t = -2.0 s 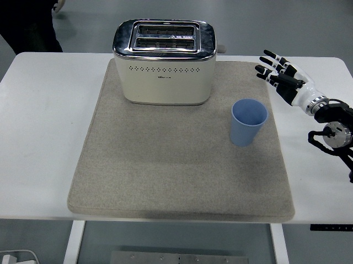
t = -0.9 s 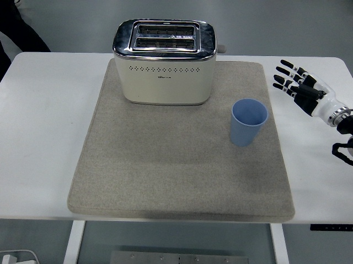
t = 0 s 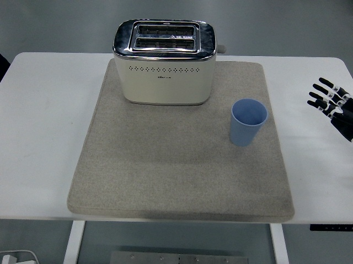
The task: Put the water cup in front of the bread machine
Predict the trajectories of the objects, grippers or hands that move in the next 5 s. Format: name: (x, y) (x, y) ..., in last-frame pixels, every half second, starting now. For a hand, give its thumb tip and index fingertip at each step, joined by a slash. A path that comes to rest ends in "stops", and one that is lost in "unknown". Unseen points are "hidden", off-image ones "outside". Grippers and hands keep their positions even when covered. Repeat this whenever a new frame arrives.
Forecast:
blue plastic cup: (248, 122) (248, 122) (248, 122) (248, 122) (248, 122) (248, 122) (246, 122) (236, 121) (216, 113) (181, 110) (164, 108)
black and white robot hand: (334, 114)/(319, 79) (306, 128)/(305, 98) (279, 140)/(282, 110) (265, 140)/(270, 110) (261, 135)/(267, 104) (250, 130)/(257, 100) (240, 130)/(250, 102) (229, 127)/(236, 98) (209, 118)/(220, 92) (173, 114)/(185, 88) (156, 113)/(168, 86)

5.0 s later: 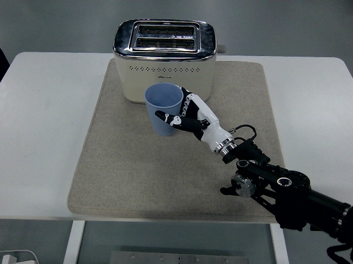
blue plastic cup: (164, 108) (171, 110) (174, 112) (176, 114) (174, 114) (171, 117) (168, 119) (171, 119) (176, 118) stops
black and white robot hand: (156, 113)/(168, 86) (162, 115)/(173, 87) (166, 116)/(176, 89) (166, 118)/(176, 88) (166, 119)/(176, 87) (161, 121)/(171, 86) (157, 124)/(167, 89) (172, 125)/(181, 92) (188, 124)/(198, 91) (222, 112)/(233, 83) (247, 89)/(259, 70)

